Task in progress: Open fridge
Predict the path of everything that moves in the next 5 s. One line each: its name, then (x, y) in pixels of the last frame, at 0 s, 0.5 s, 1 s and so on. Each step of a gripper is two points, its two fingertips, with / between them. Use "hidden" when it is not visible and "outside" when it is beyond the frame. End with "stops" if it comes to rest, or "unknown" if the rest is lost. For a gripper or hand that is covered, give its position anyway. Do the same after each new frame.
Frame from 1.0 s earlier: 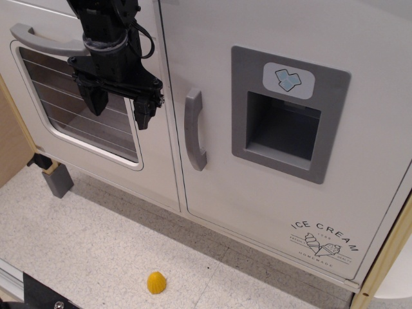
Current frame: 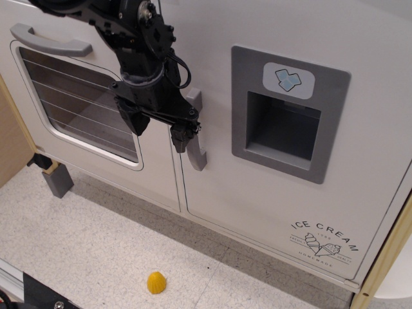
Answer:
white toy fridge door: (285, 120) (285, 120) (285, 120) (284, 121) (279, 125) (273, 128) (277, 125) (277, 125) (277, 125) (277, 125) (269, 134)
black robot gripper: (138, 135)/(180, 152) (153, 136)/(189, 148) (167, 136)/(198, 144) (178, 139)/(193, 142) (157, 151)/(176, 158) (102, 164)/(134, 180) (32, 141)/(78, 151) (33, 91)/(86, 89) (60, 53)/(115, 44) (78, 50)/(131, 44) (69, 58)/(125, 52)

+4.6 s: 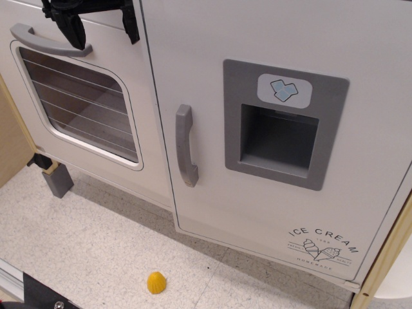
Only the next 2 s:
white toy fridge door: (277, 125) (267, 136) (261, 149) (267, 169) (277, 191)
black robot gripper: (82, 50)/(135, 44) (66, 60)/(123, 53) (64, 83)/(124, 76) (82, 124)/(144, 122) (93, 148)/(152, 161)

